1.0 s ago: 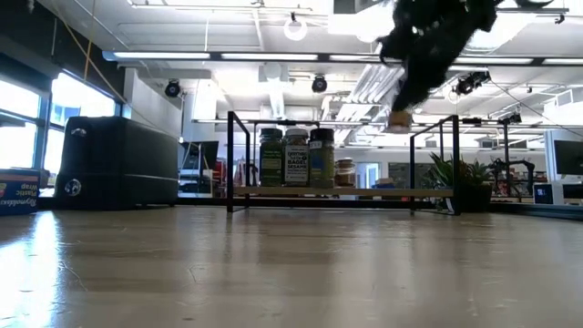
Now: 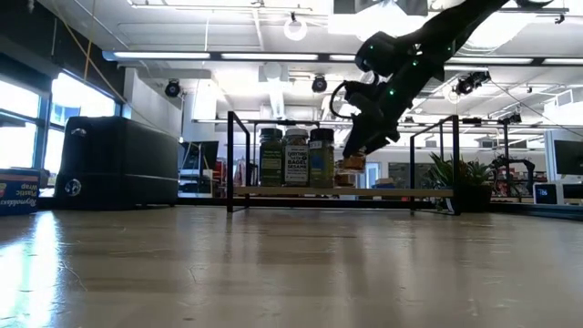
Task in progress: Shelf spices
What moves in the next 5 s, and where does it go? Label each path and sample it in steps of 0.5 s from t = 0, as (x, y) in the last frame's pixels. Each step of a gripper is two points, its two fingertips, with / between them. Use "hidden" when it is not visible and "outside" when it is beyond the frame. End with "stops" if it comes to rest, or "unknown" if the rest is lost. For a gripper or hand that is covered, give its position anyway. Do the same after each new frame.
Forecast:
robot's left gripper: outside outside outside outside (168, 18)/(168, 17) (171, 66)/(171, 66) (156, 87)/(156, 87) (158, 94)/(158, 94) stops
robot's right gripper: (344, 156)/(351, 159) (339, 153)/(347, 157) (345, 124)/(352, 128) (441, 11)/(438, 31) (510, 2)/(504, 14) (470, 41)/(466, 49) (469, 54)/(466, 62) (465, 70)/(463, 77) (476, 44)/(473, 52) (449, 70)/(447, 74) (448, 92)/(446, 95)

